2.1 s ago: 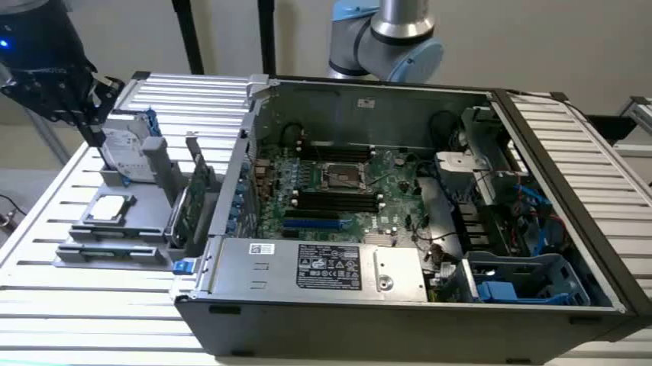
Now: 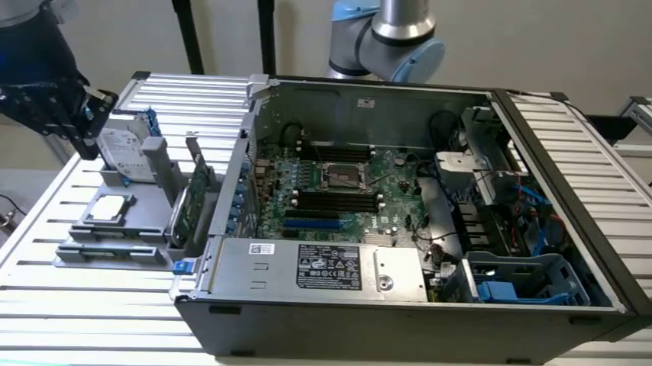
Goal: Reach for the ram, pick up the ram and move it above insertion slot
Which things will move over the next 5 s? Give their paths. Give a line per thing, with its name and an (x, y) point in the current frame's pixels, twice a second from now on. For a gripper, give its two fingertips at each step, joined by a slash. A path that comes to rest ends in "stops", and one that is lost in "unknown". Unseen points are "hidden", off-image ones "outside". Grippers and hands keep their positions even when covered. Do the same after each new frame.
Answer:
gripper: (95, 154)/(94, 154) (88, 169)/(88, 169) (82, 183)/(82, 183) (81, 186)/(81, 186) stops

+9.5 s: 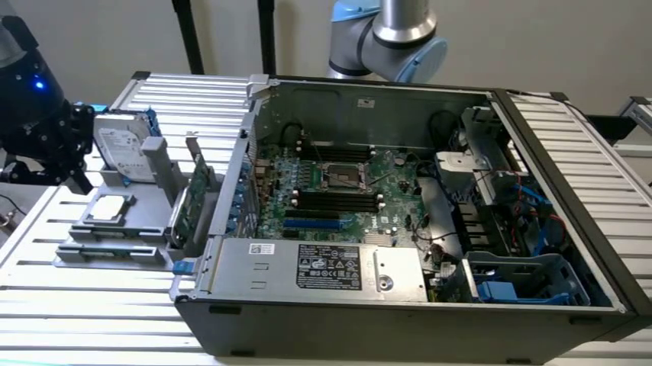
gripper: (85, 192)/(84, 192) (84, 191)/(84, 192) (87, 186)/(76, 198) (90, 188)/(76, 204) (92, 193)/(79, 209) (95, 198)/(82, 214) (96, 203)/(83, 219) (97, 208)/(85, 224) (99, 212)/(87, 228) (101, 217)/(90, 233) (103, 223)/(92, 239)

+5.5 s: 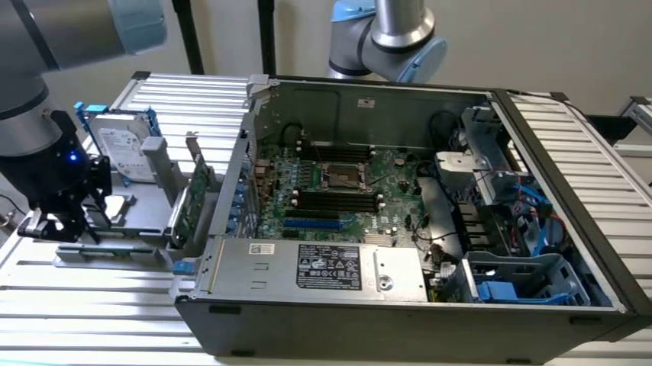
gripper: (104, 228)/(93, 244) (105, 232)/(94, 248) (105, 235)/(95, 251) (106, 237)/(97, 253) (107, 238)/(98, 255) (109, 240)/(99, 256) (110, 242)/(101, 258) (112, 244)/(103, 260) (113, 245)/(105, 261) stops

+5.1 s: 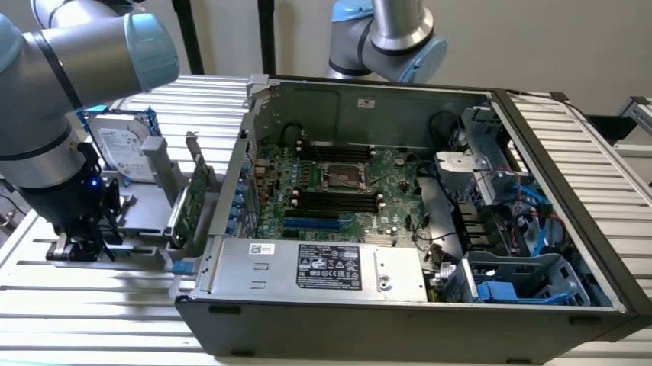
green RAM stick: (110, 253) (110, 253) (110, 253) (110, 253) (110, 253) (110, 253) (109, 252) (108, 249) (105, 245) (102, 240) (99, 234)
gripper: (115, 247)/(107, 264) (115, 248)/(108, 263) (113, 254)/(111, 258) (112, 255)/(111, 257) (112, 255)/(111, 257) (112, 255)/(111, 257) (112, 254)/(111, 256) (110, 251)/(109, 253) (109, 248)/(108, 250) (107, 244)/(106, 246) (104, 237)/(103, 239)

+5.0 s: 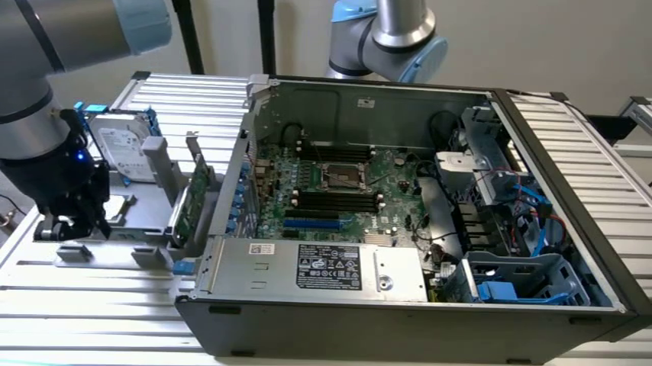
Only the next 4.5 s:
green RAM stick: (99, 234) (99, 224) (99, 214) (100, 204) (107, 193) (119, 180) (132, 168) (144, 155) (161, 146) (181, 137)
gripper: (104, 237)/(103, 239) (101, 228)/(100, 230) (101, 217)/(100, 219) (105, 206)/(104, 208) (113, 194)/(112, 196) (125, 181)/(124, 183) (141, 168)/(140, 170) (158, 155)/(157, 157) (176, 143)/(175, 145) (197, 135)/(196, 137)

